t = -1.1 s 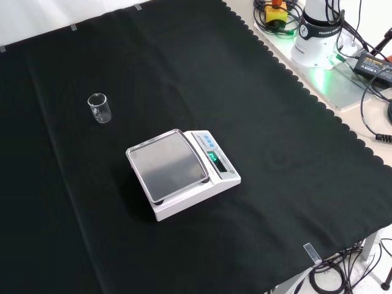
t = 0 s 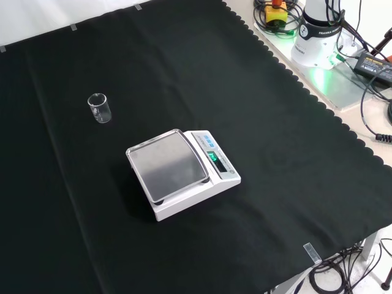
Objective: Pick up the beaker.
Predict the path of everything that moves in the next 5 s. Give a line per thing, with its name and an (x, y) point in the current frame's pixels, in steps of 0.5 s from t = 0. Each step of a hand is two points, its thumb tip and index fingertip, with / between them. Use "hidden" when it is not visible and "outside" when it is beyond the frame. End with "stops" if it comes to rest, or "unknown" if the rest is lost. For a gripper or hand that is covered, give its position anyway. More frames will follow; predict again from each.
white robot hand: outside outside outside outside (154, 33)/(91, 24) (131, 49)/(75, 41) (116, 62)/(65, 55) (115, 77)/(66, 72) (112, 89)/(66, 86) (109, 101)/(67, 95) (105, 113)/(68, 104)

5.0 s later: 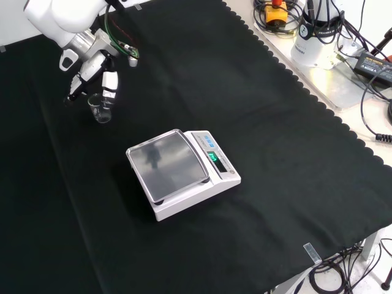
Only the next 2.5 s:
white robot hand: (105, 113)/(68, 104) (104, 112)/(70, 102) (114, 111)/(86, 108) (114, 113)/(89, 110) (115, 115)/(88, 109) (116, 108)/(88, 102)

